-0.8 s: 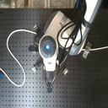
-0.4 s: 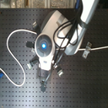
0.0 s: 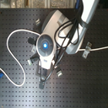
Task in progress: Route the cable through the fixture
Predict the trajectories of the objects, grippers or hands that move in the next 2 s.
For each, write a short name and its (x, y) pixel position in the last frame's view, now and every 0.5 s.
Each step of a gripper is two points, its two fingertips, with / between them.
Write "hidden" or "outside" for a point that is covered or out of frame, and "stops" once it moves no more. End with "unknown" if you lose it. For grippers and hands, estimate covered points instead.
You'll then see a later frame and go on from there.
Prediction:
robot's right gripper: (49, 50)/(50, 49) (51, 49)/(51, 48) (50, 48)/(51, 47) (51, 46)/(51, 45) (52, 44)/(53, 43)

